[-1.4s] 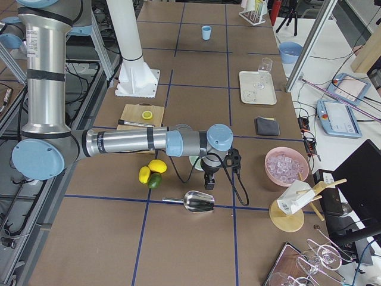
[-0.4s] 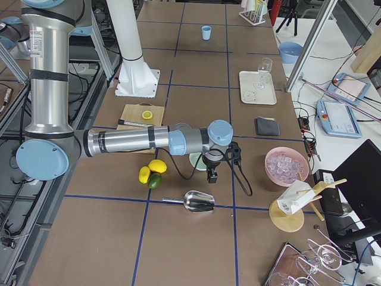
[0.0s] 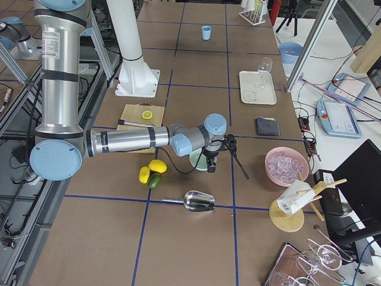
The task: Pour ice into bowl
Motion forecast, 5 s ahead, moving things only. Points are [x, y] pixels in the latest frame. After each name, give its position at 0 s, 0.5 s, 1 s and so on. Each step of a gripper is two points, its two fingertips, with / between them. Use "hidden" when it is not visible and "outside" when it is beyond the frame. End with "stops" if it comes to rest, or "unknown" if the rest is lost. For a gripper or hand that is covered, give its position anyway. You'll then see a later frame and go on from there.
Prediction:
pale green bowl: [201, 160] [202, 159] [204, 158] [206, 154] [208, 123] [209, 91] [210, 68] stops
robot's left gripper: outside outside outside outside outside outside outside outside outside/[213, 0] [219, 1]/[214, 6] [212, 13]/[208, 16]
robot's right gripper: [207, 153]/[210, 170] [207, 160]/[209, 176] [205, 165]/[206, 174] [207, 162]/[207, 163] [212, 122]/[211, 123] [208, 84]/[207, 84] [204, 74]/[203, 75] [203, 74]/[202, 74] [206, 67]/[202, 74] [211, 68]/[204, 80] [214, 76]/[207, 87]

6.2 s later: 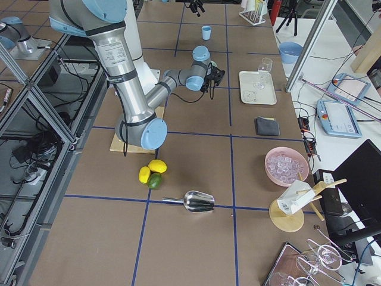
robot's left gripper: [204, 12]/[200, 16] [204, 10]/[199, 15] [204, 13]/[199, 18] [203, 20]/[199, 25] [203, 25]/[201, 30] [205, 26]/[203, 32] [206, 29]/[205, 35] [207, 32]/[205, 38] [208, 31]/[206, 37] stops

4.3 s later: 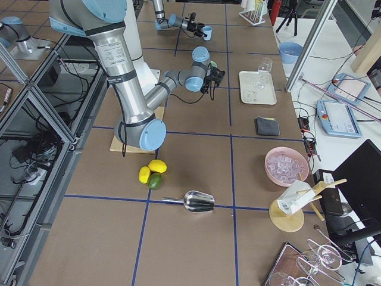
light blue cup: [207, 33] [208, 33] [208, 33] [208, 33] [209, 36] [210, 39] [209, 43] [206, 48] [207, 48] [209, 47] [210, 46]
robot's left gripper: [209, 29]/[207, 36] [209, 30]/[208, 37] [211, 30]/[209, 37] [211, 31]/[210, 36] [213, 33]/[211, 38] [215, 36]/[213, 42] [215, 40]/[211, 48] [212, 45]/[208, 54] [213, 49]/[209, 57] [215, 43]/[212, 51] [215, 43]/[214, 48]

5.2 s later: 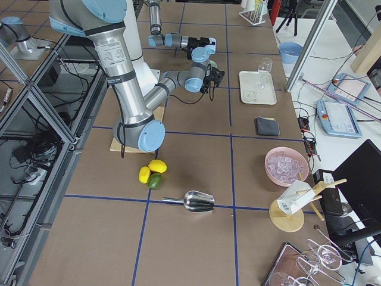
light blue cup: [210, 46] [210, 45] [210, 44] [210, 44] [210, 44] [209, 38] [209, 32] [208, 29] [208, 28] [209, 30] [209, 31]
robot's left gripper: [215, 44]/[213, 48] [215, 43]/[213, 48] [216, 41]/[214, 48] [216, 41]/[214, 50] [215, 41]/[213, 50] [213, 34]/[213, 40] [212, 28]/[212, 34] [211, 26]/[211, 31] [211, 26]/[211, 31] [212, 29]/[212, 34] [212, 30]/[212, 35]

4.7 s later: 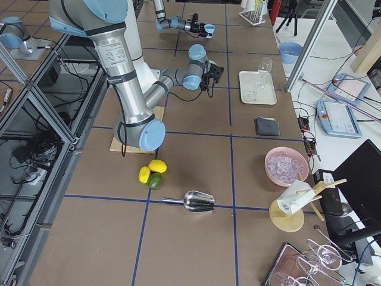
robot's left gripper: [212, 29]/[212, 34] [212, 30]/[212, 35] [212, 31]/[212, 36] [211, 30]/[211, 36] [210, 29]/[209, 35] [206, 31]/[205, 37] [204, 31]/[202, 36] [199, 27]/[196, 33] [195, 22]/[190, 27] [198, 19]/[193, 24] [206, 15]/[200, 20]
robot's right gripper: [215, 77]/[208, 89] [214, 77]/[208, 89] [214, 77]/[208, 89] [214, 76]/[207, 88] [215, 74]/[208, 87] [214, 70]/[208, 83] [214, 69]/[208, 82] [214, 69]/[208, 82] [214, 70]/[207, 83] [212, 69]/[206, 82] [210, 68]/[204, 80]

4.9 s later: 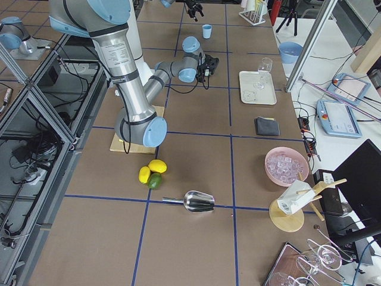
pale green bowl: [207, 68] [208, 68] [208, 68] [208, 69] [208, 69] [208, 68] [207, 67] [203, 83] [201, 114] [200, 141] [201, 142]
robot's left gripper: [203, 16]/[197, 21] [215, 12]/[210, 16] [218, 4]/[216, 8] [214, 3]/[212, 6] stops
robot's right gripper: [210, 68]/[204, 81] [206, 68]/[200, 80] [205, 67]/[200, 78] [205, 66]/[201, 74] [205, 70]/[201, 77] [203, 73]/[202, 75] [202, 73]/[202, 74] [198, 90]/[198, 90] [199, 124]/[199, 124] [197, 152]/[197, 153] [199, 153]/[198, 154]

